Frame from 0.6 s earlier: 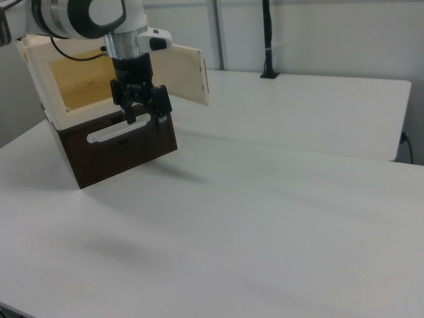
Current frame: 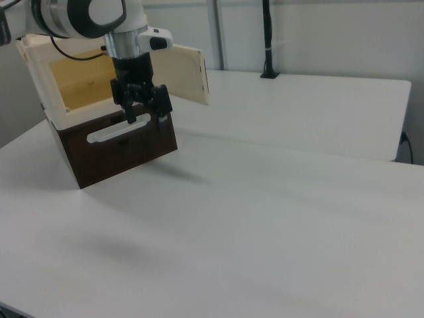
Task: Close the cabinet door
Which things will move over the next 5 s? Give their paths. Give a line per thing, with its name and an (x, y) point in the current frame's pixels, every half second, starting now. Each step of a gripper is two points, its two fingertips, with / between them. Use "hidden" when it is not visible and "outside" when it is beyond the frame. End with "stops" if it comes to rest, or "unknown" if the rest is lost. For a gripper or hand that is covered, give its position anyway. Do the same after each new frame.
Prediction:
gripper: (162, 130)/(135, 123) (157, 132)/(143, 129) (149, 132)/(149, 132) (166, 105)/(166, 105) (201, 78)/(200, 78) (223, 73)/(223, 73) (222, 68)/(222, 68) (216, 69)/(216, 69) (208, 64)/(208, 63) (197, 25)/(197, 25) (213, 35)/(213, 35)

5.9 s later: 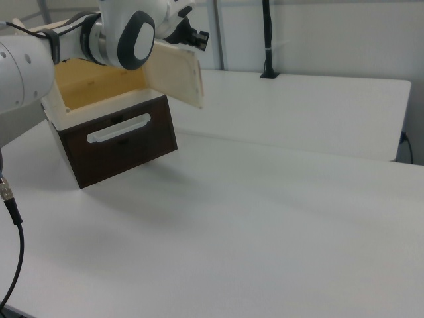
cream cabinet door with orange handle: (171, 72) (155, 77) (130, 78) (108, 79) (104, 77) (102, 76) stops
gripper: (205, 47)/(205, 47) (187, 60)/(186, 60) (136, 73)/(135, 73) (106, 74)/(106, 74) (97, 79)/(97, 79) (88, 77)/(87, 77) (86, 77)/(86, 77) (119, 103)/(119, 103) (162, 130)/(161, 130) (145, 132)/(140, 131) (152, 133)/(127, 128)

